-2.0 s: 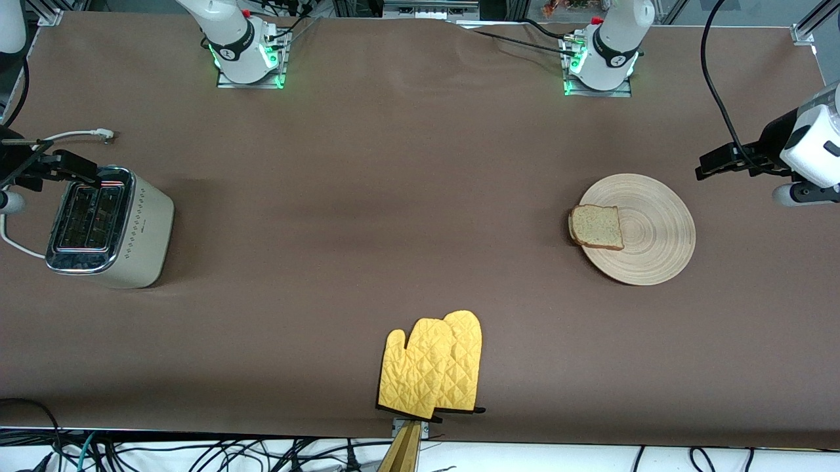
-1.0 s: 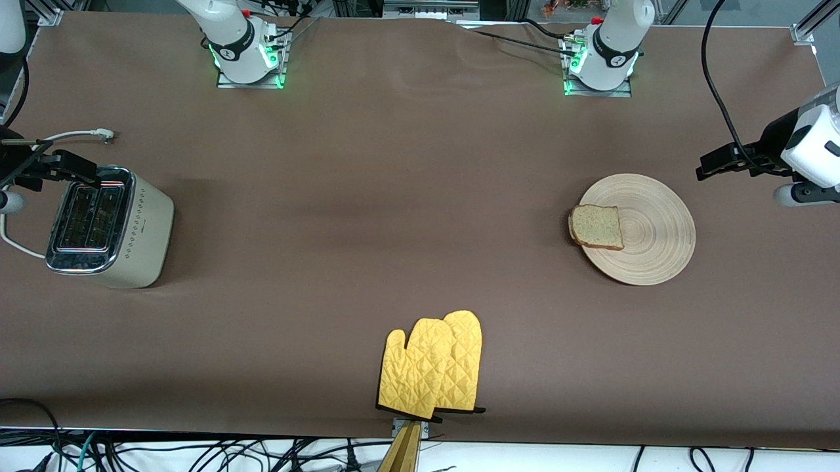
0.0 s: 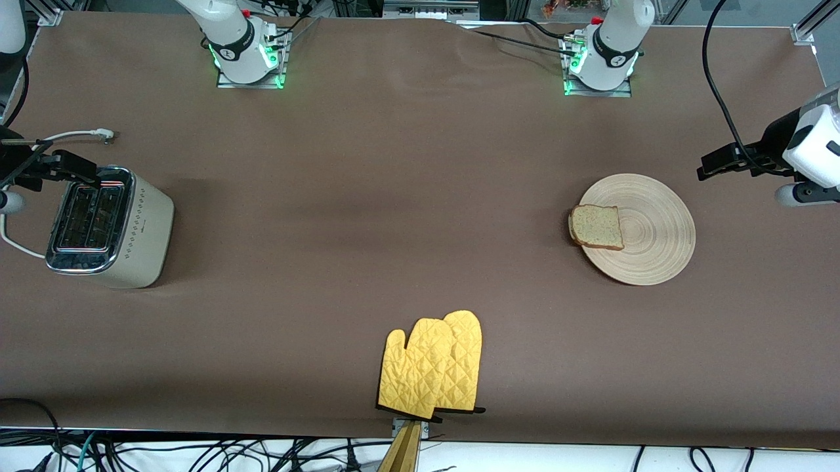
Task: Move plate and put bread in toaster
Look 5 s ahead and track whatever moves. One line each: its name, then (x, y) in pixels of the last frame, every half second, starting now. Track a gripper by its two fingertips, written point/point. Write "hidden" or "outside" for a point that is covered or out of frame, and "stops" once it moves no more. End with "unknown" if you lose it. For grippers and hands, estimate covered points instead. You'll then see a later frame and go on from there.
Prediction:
robot's left gripper: (701, 175)/(749, 170) (705, 176)/(753, 172) (709, 178)/(757, 173) (708, 180)/(756, 174) (713, 180)/(761, 174) (729, 189)/(774, 183) (736, 218)/(772, 218) (711, 218)/(729, 226) (683, 217)/(692, 225) (671, 219)/(677, 226) (668, 222)/(669, 223)

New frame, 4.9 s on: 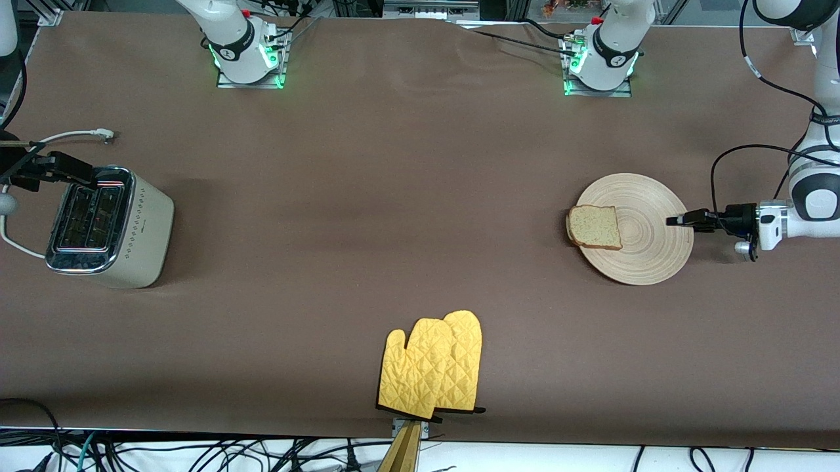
round wooden plate: (634, 229) (615, 231) (576, 236) (502, 245) (437, 245) (396, 241) stops
slice of bread: (593, 227) (572, 227) (533, 230) (460, 240) (397, 243) (358, 241) stops
robot's left gripper: (668, 222)/(669, 223) (658, 223)/(660, 224) (628, 232)/(628, 234) (557, 242)/(557, 243) (464, 240)/(465, 242) (437, 233)/(439, 234) (439, 238)/(444, 240) (484, 257)/(492, 262) (569, 259)/(587, 265) (606, 238)/(641, 245) (688, 189)/(737, 193)
robot's right gripper: (40, 186)/(93, 185) (40, 186)/(93, 185) (41, 187)/(94, 185) (40, 188)/(94, 185) (43, 190)/(96, 187) (57, 198)/(108, 196) (98, 211)/(142, 207) (177, 239)/(208, 236) (255, 249)/(280, 249) (302, 250)/(327, 252) (311, 242)/(336, 244)

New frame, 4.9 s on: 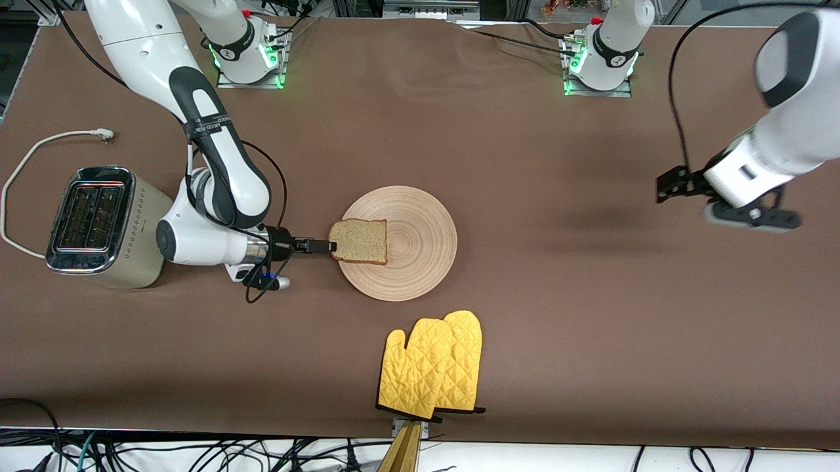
slice of bread: (358, 241) (358, 241) (358, 241) (359, 244) (342, 249) (233, 234) (121, 214) (34, 198) (28, 212) (32, 212) (38, 212)
robot's left gripper: (658, 199)/(705, 206) (714, 164)/(764, 165) (716, 164)/(767, 164) (709, 172)/(760, 171) (705, 173)/(756, 172) (704, 174)/(755, 173) (711, 175)/(762, 173) stops
robot's right gripper: (310, 245)/(335, 246) (318, 234)/(343, 235) (330, 232)/(344, 233) (337, 234)/(340, 233) (326, 239)/(328, 238) (217, 226)/(219, 226) (83, 199)/(85, 198) (1, 181)/(5, 180) outside outside/(1, 197) (13, 196)/(17, 196)

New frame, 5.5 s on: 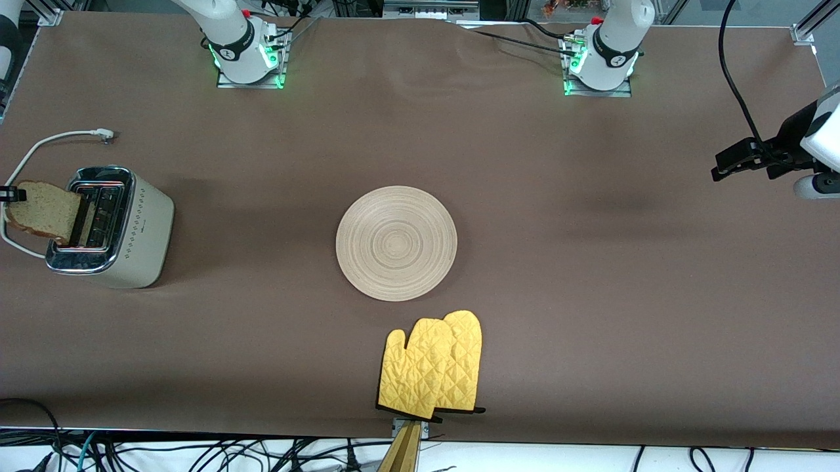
slice of bread: (43, 211) (57, 214) (55, 217) (60, 221) (69, 224) (72, 222) stops
robot's right gripper: (20, 195)/(24, 195) (35, 200)/(39, 200) (28, 199)/(32, 199) (39, 210)/(43, 210) (53, 218)/(64, 219) (38, 222)/(73, 222) (10, 207)/(55, 205) (53, 216)/(101, 206) (44, 211)/(99, 196) (10, 195)/(72, 180) (11, 172)/(70, 170)

